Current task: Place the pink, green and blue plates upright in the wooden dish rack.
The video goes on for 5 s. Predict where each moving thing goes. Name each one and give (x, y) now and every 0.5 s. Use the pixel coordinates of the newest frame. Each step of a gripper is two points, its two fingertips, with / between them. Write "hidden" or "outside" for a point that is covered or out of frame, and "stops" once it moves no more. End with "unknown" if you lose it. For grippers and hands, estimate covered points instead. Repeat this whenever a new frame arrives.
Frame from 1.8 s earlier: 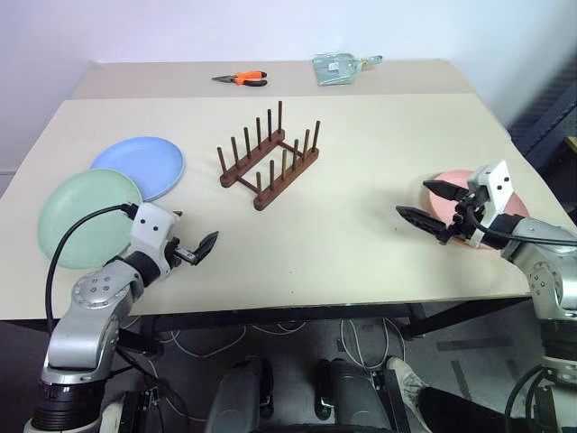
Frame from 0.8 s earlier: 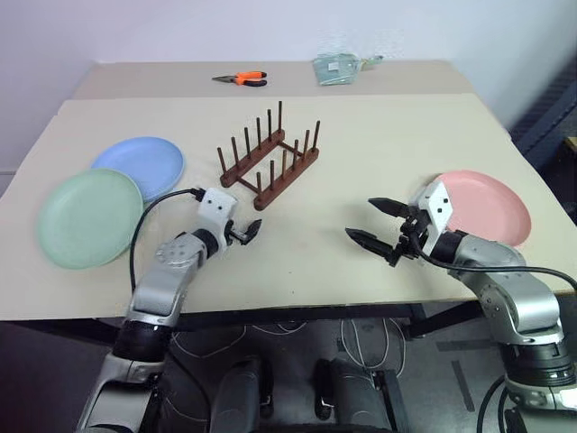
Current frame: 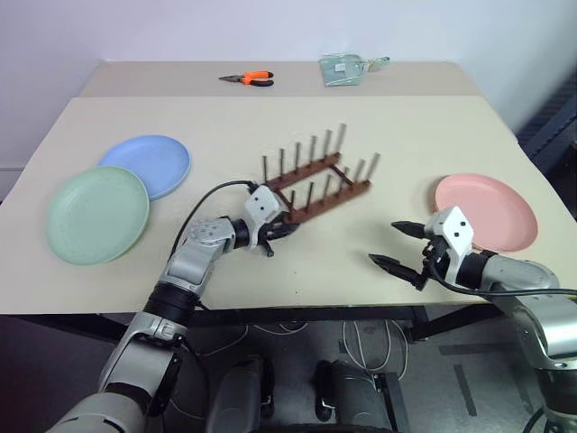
wooden dish rack: (317, 180) (337, 194) (339, 195) (331, 177) (331, 172) (334, 172) (340, 172) stops
pink plate: (486, 212) (478, 208) (479, 208) (472, 205) (472, 205) (479, 201) (428, 113) (400, 94) (398, 129) (398, 141) (398, 142)
green plate: (97, 215) (89, 220) (92, 218) (87, 222) (87, 223) (90, 221) (96, 219) (98, 218) (98, 218) (99, 217) (103, 212)
blue plate: (143, 168) (135, 171) (138, 170) (133, 174) (133, 174) (136, 173) (142, 171) (143, 170) (143, 170) (144, 169) (141, 165)
left gripper: (280, 208)/(299, 226) (286, 205)/(299, 238) (307, 245)/(319, 262) (285, 211)/(298, 219) (297, 223)/(307, 235) (301, 228)/(310, 241) (289, 226)/(298, 238) (282, 226)/(292, 238) (262, 203)/(284, 219) (126, 193)/(153, 212) (51, 212)/(70, 226)
right gripper: (391, 224)/(368, 255) (395, 232)/(373, 262) (374, 229)/(372, 233) (373, 208)/(369, 212) (429, 217)/(412, 224) (447, 214)/(439, 220) (422, 105)/(418, 108) (406, 73)/(404, 75) (432, 70)/(415, 73) (351, 121)/(336, 158) (285, 171)/(277, 228)

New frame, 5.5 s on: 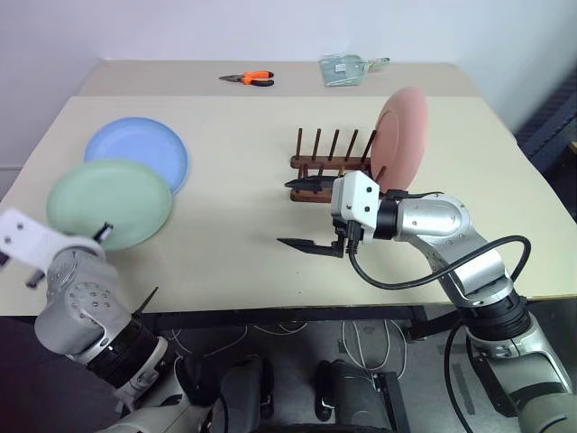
pink plate: (398, 142) (392, 139) (390, 138) (393, 139) (389, 138) (386, 137) (387, 137) (386, 137) (391, 138) (395, 139) (401, 137)
green plate: (109, 205) (237, 127) (266, 113) (298, 60) (333, 51) (345, 81) (347, 116) (345, 135) (349, 136) (352, 136) (359, 141)
blue plate: (136, 158) (121, 168) (120, 172) (125, 170) (123, 172) (120, 174) (122, 173) (120, 174) (125, 172) (151, 158) (247, 147)
left gripper: (65, 236)/(72, 243) (174, 127)/(181, 127) (191, 114)/(209, 105) (162, 147)/(188, 139) (197, 198)/(224, 204) (237, 221)/(263, 235) (240, 226)/(269, 243) (137, 198)/(167, 212) (89, 187)/(104, 194) (107, 176)/(114, 180) (196, 149)/(201, 152)
right gripper: (284, 184)/(276, 239) (278, 154)/(272, 207) (274, 161)/(273, 182) (294, 120)/(292, 126) (336, 74)/(332, 78) (357, 71)/(354, 74) (362, 76)/(353, 79) (345, 67)/(325, 105) (290, 125)/(276, 186) (272, 163)/(263, 219) (269, 168)/(269, 215)

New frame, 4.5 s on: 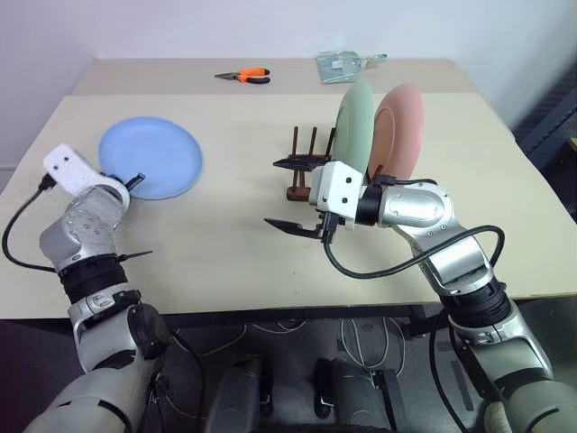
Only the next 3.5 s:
blue plate: (151, 158) (247, 147) (252, 135) (255, 82) (291, 73) (318, 98) (320, 128) (318, 150)
left gripper: (107, 176)/(114, 180) (196, 149)/(201, 152) (199, 138)/(204, 141) (94, 118)/(128, 113) (144, 175)/(179, 181) (216, 219)/(241, 237) (220, 221)/(245, 238) (222, 221)/(246, 238)
right gripper: (272, 163)/(263, 219) (269, 168)/(269, 215) (263, 183)/(268, 199) (272, 136)/(264, 146) (305, 96)/(297, 102) (327, 94)/(322, 96) (334, 105)/(321, 115) (344, 102)/(322, 132)

